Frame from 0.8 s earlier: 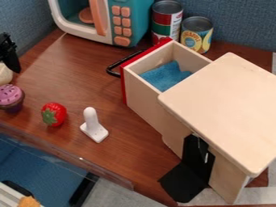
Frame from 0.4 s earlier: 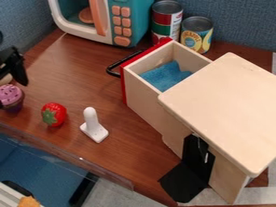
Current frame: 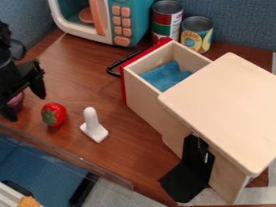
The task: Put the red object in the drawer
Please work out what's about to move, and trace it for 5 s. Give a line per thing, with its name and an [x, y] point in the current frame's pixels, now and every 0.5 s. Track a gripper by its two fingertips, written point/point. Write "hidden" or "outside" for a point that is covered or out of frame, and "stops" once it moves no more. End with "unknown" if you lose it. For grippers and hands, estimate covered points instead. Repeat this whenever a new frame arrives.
red toy strawberry: [54, 115] [54, 115] [54, 115] [56, 114] [57, 112] [56, 113] [53, 115] [53, 103] [64, 80] [94, 69] [127, 69]
black robot gripper: [44, 99]/[15, 121] [58, 95]/[32, 117] [66, 93]/[41, 114] [66, 94]/[39, 114] [66, 97]/[38, 116] [66, 102]/[40, 121] [66, 108]/[42, 126] [68, 98]/[44, 116] [80, 76]/[55, 94] [111, 67]/[85, 84] [142, 68]/[117, 83]

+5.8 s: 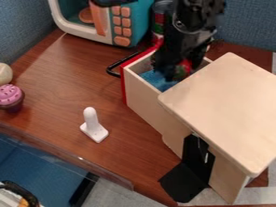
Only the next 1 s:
red toy strawberry: [179, 69] [179, 73] [179, 76]
black robot gripper: [193, 69]/[169, 81] [173, 60]/[144, 71] [154, 50]/[118, 62]

